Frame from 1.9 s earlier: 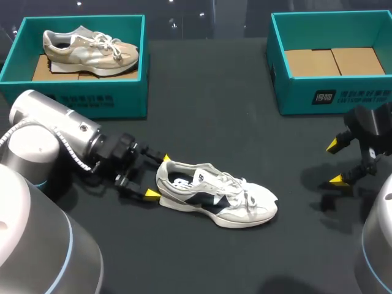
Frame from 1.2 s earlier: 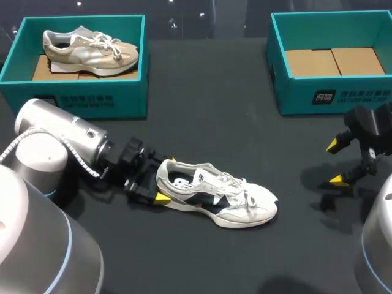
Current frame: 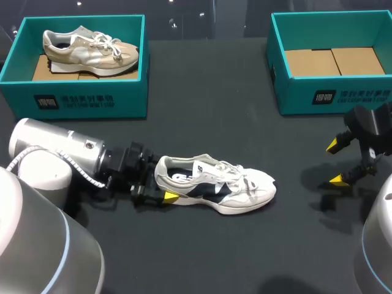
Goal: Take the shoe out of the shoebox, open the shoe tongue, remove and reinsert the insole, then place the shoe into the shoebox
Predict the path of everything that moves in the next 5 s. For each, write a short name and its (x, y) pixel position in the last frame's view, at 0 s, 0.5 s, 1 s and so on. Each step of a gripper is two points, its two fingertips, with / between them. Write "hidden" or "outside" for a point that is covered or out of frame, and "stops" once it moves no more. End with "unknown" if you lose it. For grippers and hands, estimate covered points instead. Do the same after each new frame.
robot's right gripper: (332, 184)/(329, 156) (332, 184)/(329, 156) (332, 184)/(329, 156) (324, 178)/(326, 151) (279, 176)/(299, 156) (255, 172)/(288, 163) (231, 179)/(266, 168) (208, 174)/(245, 165) (187, 174)/(223, 164) (181, 173)/(214, 161) (184, 171)/(216, 160)

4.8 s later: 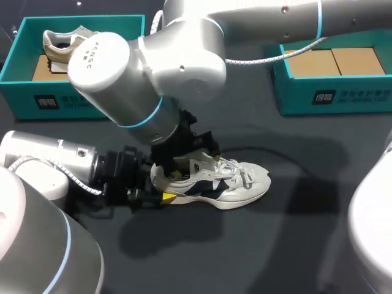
robot's right gripper: (182, 173)/(214, 161) (188, 173)/(219, 161) (200, 174)/(224, 166) (212, 171)/(213, 170) (222, 165)/(223, 165) (244, 162)/(245, 162) (252, 167)/(258, 166) (246, 170)/(273, 164) (232, 152)/(255, 139) (204, 155)/(210, 147) (188, 156)/(188, 156)

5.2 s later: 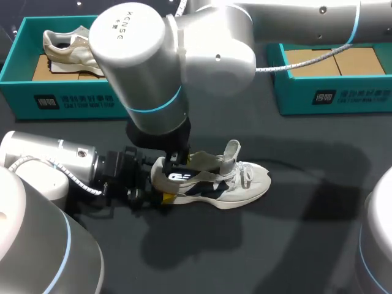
black insole with white logo: (212, 182) (212, 182) (212, 182) (212, 182) (212, 182) (212, 182) (212, 183) (212, 182) (213, 179) (214, 176) (206, 174)
robot's right gripper: (184, 165)/(184, 165) (179, 166)/(179, 166) (185, 173)/(185, 173) (193, 175)/(193, 175) (206, 174)/(207, 173) (204, 184)/(206, 174) (207, 189)/(208, 184) (208, 187)/(208, 187) (211, 179)/(211, 179) (214, 171)/(214, 171) (204, 164)/(204, 164)

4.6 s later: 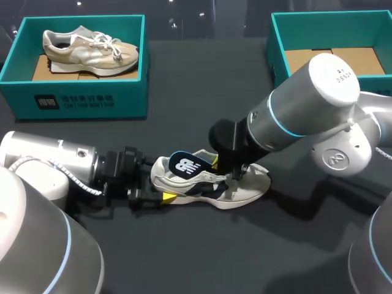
black insole with white logo: (214, 176) (204, 173) (194, 170) (192, 170) (192, 170) (192, 170) (192, 170) (183, 151) (175, 131) (184, 116) (203, 109)
robot's right gripper: (214, 170)/(214, 170) (199, 163)/(199, 163) (189, 166)/(189, 159) (188, 165)/(187, 157) (182, 167)/(179, 156) (177, 173)/(174, 165) (174, 174)/(173, 172) (161, 165)/(161, 164) (149, 147)/(149, 145) (171, 127)/(170, 125) (193, 98)/(192, 97)

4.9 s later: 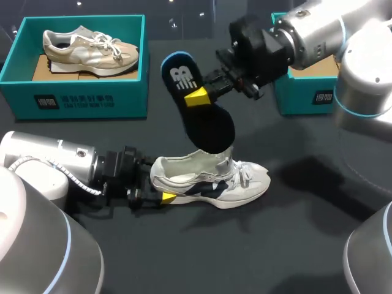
black insole with white logo: (200, 106) (217, 121) (234, 135) (248, 148) (249, 155) stops
robot's left gripper: (176, 172)/(175, 197) (176, 171)/(175, 197) (176, 171)/(175, 197) (176, 171)/(175, 197) (176, 171)/(175, 196) (161, 171)/(160, 198) (154, 167)/(152, 196) (146, 160)/(147, 188) (147, 159)/(150, 188) (159, 157)/(158, 187) (167, 149)/(166, 179)
robot's right gripper: (183, 104)/(182, 103) (211, 109)/(211, 108) (233, 127)/(232, 126) (232, 139)/(232, 138) (233, 146)/(233, 144) stops

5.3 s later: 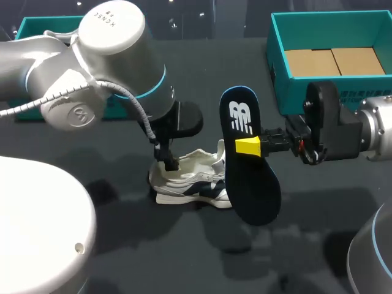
white and black sneaker: (209, 181) (209, 181) (209, 181) (208, 181) (207, 180) (202, 175) (197, 172) (197, 174) (197, 175) (199, 186) (202, 190)
robot's left gripper: (177, 139)/(176, 169) (192, 143)/(191, 168) (196, 161)/(197, 174) (196, 170)/(196, 171) (196, 164)/(196, 165) (197, 159)/(196, 160) (193, 155)/(193, 156) (200, 155)/(199, 155) (203, 158)/(201, 159) (207, 170)/(206, 170) (210, 175)/(209, 175)

